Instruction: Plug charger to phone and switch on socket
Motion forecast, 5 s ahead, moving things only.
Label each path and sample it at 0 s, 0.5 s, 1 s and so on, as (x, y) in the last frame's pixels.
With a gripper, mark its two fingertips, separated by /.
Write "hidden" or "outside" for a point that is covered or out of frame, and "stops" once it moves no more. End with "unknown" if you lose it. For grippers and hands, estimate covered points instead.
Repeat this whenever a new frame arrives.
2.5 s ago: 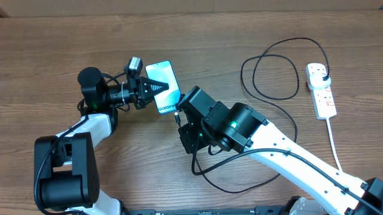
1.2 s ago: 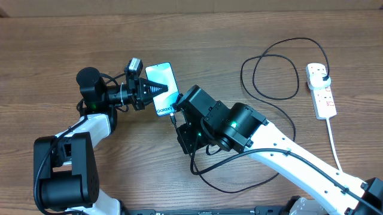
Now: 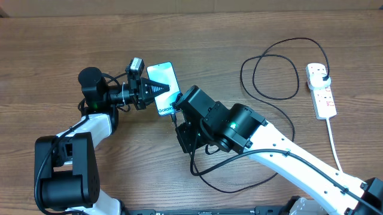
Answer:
blue-screen Galaxy smartphone: (165, 88) (170, 91) (168, 87) (166, 87) (166, 78) (176, 80) (189, 87) (198, 93) (196, 100) (195, 103) (194, 103)
robot's left gripper: (169, 89)/(169, 89) (174, 91)/(174, 91) (172, 88)/(172, 88) (171, 88)/(171, 88) (169, 79)/(169, 79) (188, 79)/(188, 79) (206, 76)/(206, 76) (200, 95)/(200, 95) (196, 103)/(199, 102) (190, 103)/(203, 100) (183, 103)/(203, 98)
robot's right gripper: (183, 137)/(183, 137) (179, 133)/(190, 127) (177, 133)/(182, 131) (178, 125)/(178, 125) (172, 117)/(174, 117) (186, 103)/(208, 95) (262, 80)/(290, 83) (249, 78)/(275, 82) (243, 70)/(274, 81) (243, 69)/(274, 81) (243, 63)/(273, 76)

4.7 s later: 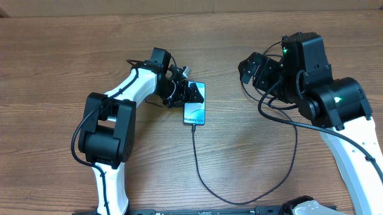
robot's left gripper: (186, 104)/(202, 100) (180, 104)/(201, 100) (150, 106)/(174, 100) (76, 80)/(112, 68) (60, 93)/(98, 79) (60, 94)/(98, 80) (60, 94)/(98, 80) (61, 98)/(99, 84) (61, 104)/(100, 90) (58, 118)/(99, 105) (60, 117)/(101, 105)
robot's right gripper: (243, 69)/(274, 81) (246, 66)/(277, 79) (314, 72)/(323, 80) (345, 83)/(347, 86) (332, 90)/(333, 92) (332, 88)/(333, 88) (331, 88)/(331, 88) (327, 90)/(327, 90) (315, 104)/(315, 105) (315, 85)/(315, 85) (291, 103)/(322, 119)

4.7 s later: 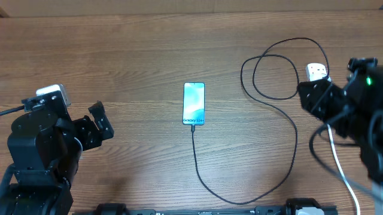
robot's right gripper: (299, 90)/(315, 99) (290, 104)/(321, 120) (293, 103)/(326, 118) (289, 107)/(320, 112) (284, 116)/(316, 113) (282, 117)/(313, 115) (276, 119)/(304, 119) stops

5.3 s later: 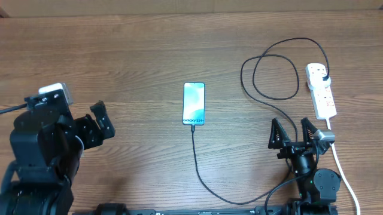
robot's left gripper: (61, 117)/(102, 105) (44, 143)/(90, 132) (85, 132)/(121, 128) (102, 125)/(133, 124) stops

